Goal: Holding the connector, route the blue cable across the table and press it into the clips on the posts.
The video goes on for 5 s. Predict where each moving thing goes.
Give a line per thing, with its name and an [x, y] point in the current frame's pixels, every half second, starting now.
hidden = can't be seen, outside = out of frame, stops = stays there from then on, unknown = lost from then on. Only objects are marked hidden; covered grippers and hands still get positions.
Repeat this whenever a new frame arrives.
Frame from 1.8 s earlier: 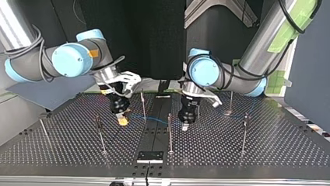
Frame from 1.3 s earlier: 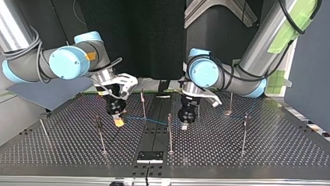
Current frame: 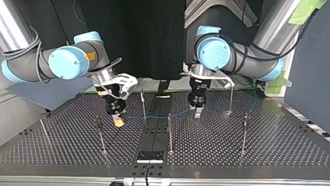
robot's left gripper: [195, 113] [178, 104] [161, 106] [155, 108] [153, 117] [150, 120] [148, 124] [146, 127] [143, 136] [144, 139] [148, 124]
robot's right gripper: [122, 118] [118, 121] [115, 122] [113, 122] [113, 122] [113, 122] [112, 122] [113, 122] [113, 122] [112, 122] [115, 118]

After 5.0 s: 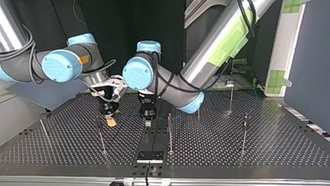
blue cable with connector: [202, 104] [202, 102] [200, 101] [198, 99] [196, 97] [195, 95] [193, 94] [193, 96] [194, 97] stops
robot's left gripper: [148, 124] [150, 118] [152, 112] [157, 104] [159, 93] [160, 84] [162, 69] [159, 79] [156, 88] [155, 92] [157, 104]
robot's right gripper: [115, 118] [121, 103] [119, 98] [121, 93] [122, 85] [122, 78] [122, 83] [121, 84] [118, 85] [115, 87] [113, 91]

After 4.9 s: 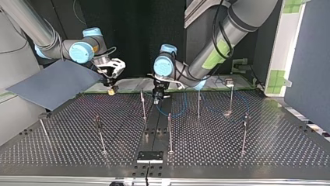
robot's left gripper: [156, 103] [158, 103] [163, 100] [163, 95] [154, 86] [150, 83] [140, 81] [134, 77] [135, 80] [128, 90] [126, 95]
robot's right gripper: [114, 90] [111, 94] [110, 96] [104, 99] [103, 99] [101, 99] [99, 99] stops

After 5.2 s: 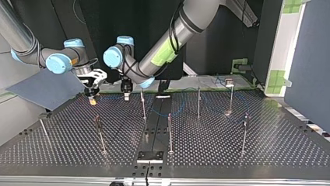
blue cable with connector: [187, 100] [187, 100] [187, 100] [184, 101] [181, 101] [179, 101] [177, 102] [176, 103] stops
robot's left gripper: [127, 97] [128, 99] [128, 98] [127, 99] [119, 100] [115, 97] [116, 105] [117, 114] [117, 123] [121, 131] [120, 129]
robot's right gripper: [96, 99] [96, 99] [97, 99] [94, 105] [87, 110] [80, 114] [77, 115] [74, 118] [74, 119] [74, 122] [72, 125]

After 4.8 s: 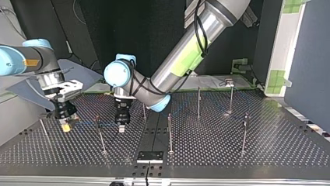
robot's left gripper: [122, 131] [118, 126] [118, 118] [115, 112] [111, 110] [113, 105] [125, 87] [135, 74] [149, 75] [162, 77] [175, 78]

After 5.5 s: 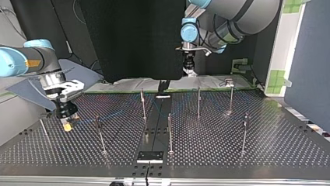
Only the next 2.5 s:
robot's left gripper: [189, 75] [188, 67] stops

